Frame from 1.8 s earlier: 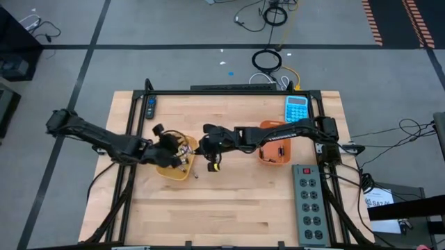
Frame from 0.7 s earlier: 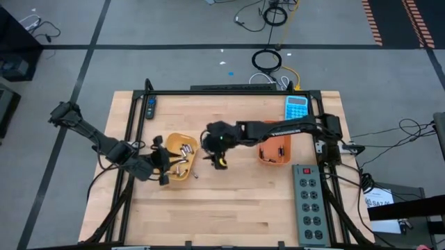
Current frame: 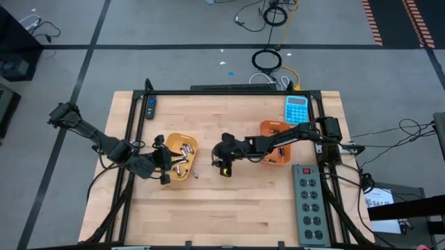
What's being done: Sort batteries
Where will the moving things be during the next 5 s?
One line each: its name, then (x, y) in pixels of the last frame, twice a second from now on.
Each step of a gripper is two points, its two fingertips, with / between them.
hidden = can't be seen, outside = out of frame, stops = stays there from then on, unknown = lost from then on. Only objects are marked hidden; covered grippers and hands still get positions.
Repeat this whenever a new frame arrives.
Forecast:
robot's left gripper: (183, 155)/(184, 159) (183, 154)/(184, 158) (183, 154)/(184, 158) (193, 148)/(196, 158) (204, 147)/(206, 156) (201, 150)/(202, 153) (173, 150)/(176, 158) (191, 167)/(191, 180) (192, 168)/(192, 179) (194, 170)/(191, 179) (197, 169)/(193, 177)
robot's right gripper: (212, 162)/(213, 153) (213, 162)/(214, 154) (213, 160)/(214, 159) (202, 151)/(202, 149) (201, 152)/(201, 151) (204, 159)/(205, 150) (214, 165)/(215, 157) stops

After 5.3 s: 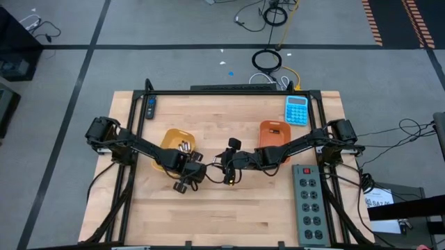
silver battery: (213, 162) (213, 162) (213, 162) (213, 162) (213, 162) hidden hidden hidden hidden (243, 213) hidden
robot's left gripper: (196, 172)/(193, 177) (196, 174)/(196, 175) (195, 164)/(194, 165) (189, 150)/(188, 157) (210, 154)/(211, 161) (214, 157)/(215, 164) (213, 158)/(213, 163) (212, 163)/(212, 164) (196, 153)/(196, 153) (197, 160)/(198, 167) (200, 152)/(202, 159)
robot's right gripper: (214, 164)/(215, 156) (215, 165)/(216, 157) (223, 156)/(226, 148) (223, 156)/(227, 148) (232, 152)/(235, 145) (238, 152)/(242, 145) (240, 151)/(243, 144) (240, 154)/(243, 147) (242, 153)/(244, 150) (254, 219)/(253, 214) (255, 234)/(254, 233)

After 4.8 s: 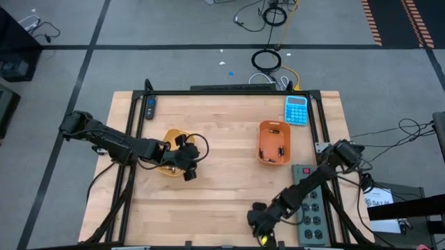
robot's left gripper: (200, 153)/(202, 159) (200, 153)/(202, 160) (202, 156)/(204, 163) (216, 177)/(215, 184) (219, 177)/(218, 188) (219, 177)/(218, 188) (217, 177)/(217, 188) (218, 181)/(217, 192) stops
robot's right gripper: (255, 235)/(255, 233) (258, 228)/(257, 227) (261, 215)/(261, 213) (251, 205)/(252, 199) (248, 204)/(250, 196) (248, 204)/(250, 196) (252, 207)/(253, 198) (256, 208)/(257, 197) (250, 207)/(249, 193) (248, 206)/(247, 192) (247, 205)/(246, 192)

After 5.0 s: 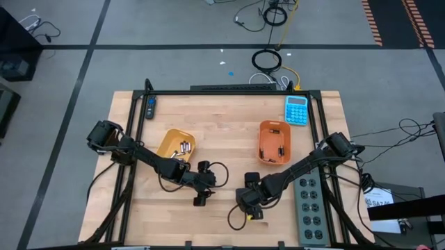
silver battery: hidden hidden hidden hidden hidden (201, 156) (190, 147) stops
robot's left gripper: (216, 181)/(215, 192) (215, 181)/(214, 192) (215, 181)/(214, 192) (216, 181)/(215, 192) (213, 169)/(215, 180) (188, 153)/(192, 164) (175, 147)/(181, 158) (173, 148)/(179, 160) (171, 151)/(175, 160) (182, 146)/(183, 150) (178, 136)/(179, 138)
robot's right gripper: (247, 205)/(246, 192) (248, 205)/(247, 191) (248, 203)/(248, 193) (246, 201)/(246, 193) (226, 181)/(226, 173) (199, 161)/(199, 153) (184, 147)/(186, 139) (171, 152)/(174, 138) (186, 148)/(188, 133) (235, 131)/(238, 118) (264, 128)/(267, 117)

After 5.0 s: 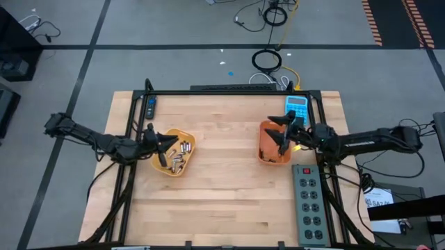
robot's right gripper: (264, 128)/(267, 117) (278, 127)/(282, 116) (289, 127)/(293, 114) (285, 132)/(289, 119) (278, 140)/(281, 126) stops

